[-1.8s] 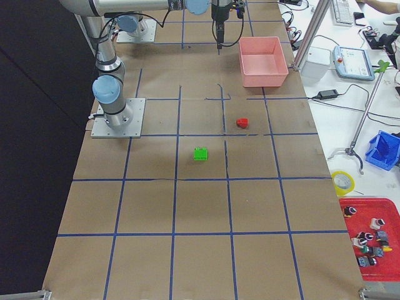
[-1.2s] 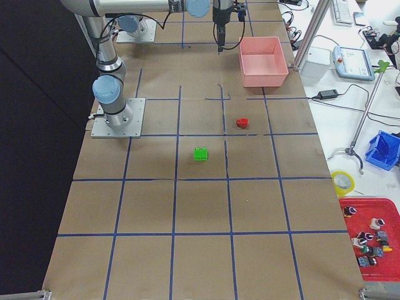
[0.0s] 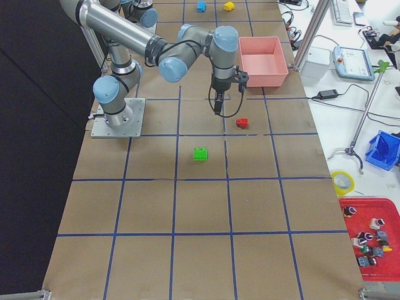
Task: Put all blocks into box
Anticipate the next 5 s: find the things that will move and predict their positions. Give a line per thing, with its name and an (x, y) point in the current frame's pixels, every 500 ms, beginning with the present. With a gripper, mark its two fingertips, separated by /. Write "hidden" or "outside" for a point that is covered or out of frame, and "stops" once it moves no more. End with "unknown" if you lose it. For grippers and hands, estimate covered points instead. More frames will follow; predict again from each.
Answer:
green block: (201, 154) (201, 154) (201, 154) (201, 154) (201, 154) (201, 154) (206, 148) (215, 140) (223, 133) (240, 94) (256, 56)
robot's left gripper: outside outside outside outside (209, 2)/(197, 2) (209, 6)/(198, 6) (209, 9)/(197, 9) (207, 11)/(196, 11) (208, 11)/(197, 11) stops
robot's right gripper: (219, 107)/(216, 122) (211, 126)/(208, 141) (210, 143)/(210, 159) (205, 145)/(205, 161) (201, 146)/(201, 161) (199, 148)/(198, 162) (199, 150)/(199, 162) (206, 149)/(206, 159) (220, 130)/(220, 141) (240, 88)/(242, 98) (253, 51)/(256, 59)

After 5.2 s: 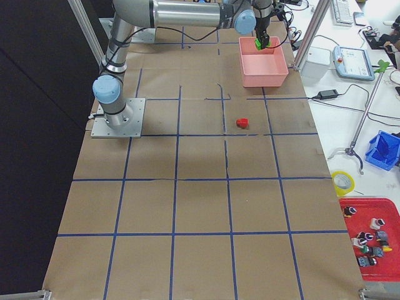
green block: (262, 43) (260, 52) (259, 60) (258, 66) hidden hidden hidden (257, 66) stops
red block: (242, 123) (242, 123) (242, 123) (242, 123) (242, 123) (242, 123) (242, 123) (242, 123) (242, 122) (242, 121) (243, 102)
blue block: hidden hidden hidden hidden hidden hidden hidden (259, 29) (259, 41) (260, 53) (260, 57)
robot's left gripper: (206, 13)/(199, 13) (207, 11)/(200, 11) outside outside outside (253, 2)/(250, 6) (259, 14)/(260, 18) (262, 35)/(263, 40) (262, 49)/(263, 55) (264, 38)/(267, 47) (264, 12)/(267, 19)
robot's right gripper: (258, 43)/(261, 51) (263, 37)/(266, 45) (261, 37)/(266, 46) (263, 38)/(269, 49) (260, 59)/(266, 71) (252, 90)/(255, 103) (245, 107)/(247, 120) (240, 116)/(241, 129) (241, 118)/(242, 130) (242, 121)/(242, 127) (243, 111)/(243, 116)

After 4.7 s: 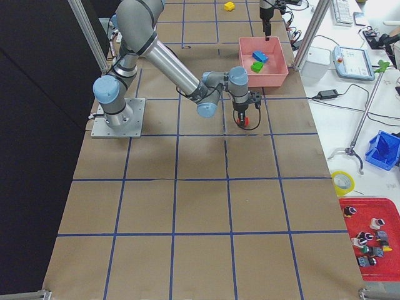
red block: (242, 121) (244, 93) (248, 66) (258, 44) (263, 39) (255, 49) (246, 62) stops
robot's left gripper: (265, 31)/(268, 39) (263, 5)/(266, 12) outside outside outside outside/(235, 2) (227, 5)/(237, 7) (226, 7)/(236, 10) stops
robot's right gripper: (242, 120)/(242, 125) (241, 101)/(241, 106) (246, 61)/(247, 67) (258, 44)/(259, 49) (263, 41)/(264, 49) (263, 37)/(266, 50) (263, 36)/(266, 49) (249, 35)/(253, 48) (232, 32)/(236, 43) (220, 33)/(224, 44) (217, 35)/(220, 46)

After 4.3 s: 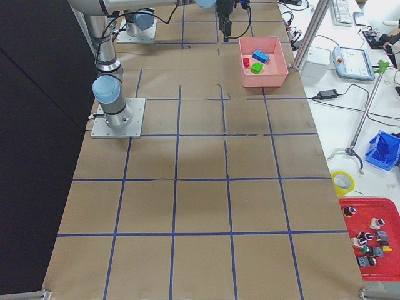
yellow block: hidden hidden hidden hidden hidden hidden hidden hidden (258, 26) (259, 36) (259, 45)
robot's left gripper: (225, 8)/(235, 10) (224, 7)/(234, 10) (225, 7)/(232, 10) (225, 9)/(229, 10) (228, 2)/(232, 3) outside outside (254, 12)/(256, 15) (257, 33)/(259, 36) (260, 44)/(261, 47) (261, 38)/(264, 46)
robot's right gripper: (223, 31)/(226, 42) (217, 35)/(221, 46) (213, 37)/(216, 48) (209, 41)/(211, 53) stops

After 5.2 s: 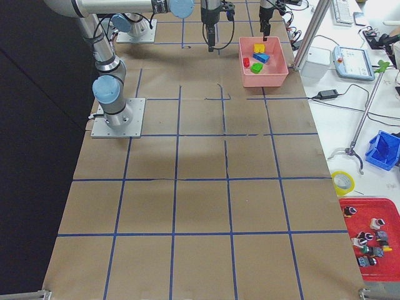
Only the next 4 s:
robot's left gripper: (262, 35)/(265, 43) (261, 15)/(265, 22) outside/(244, 5) outside outside outside outside stops

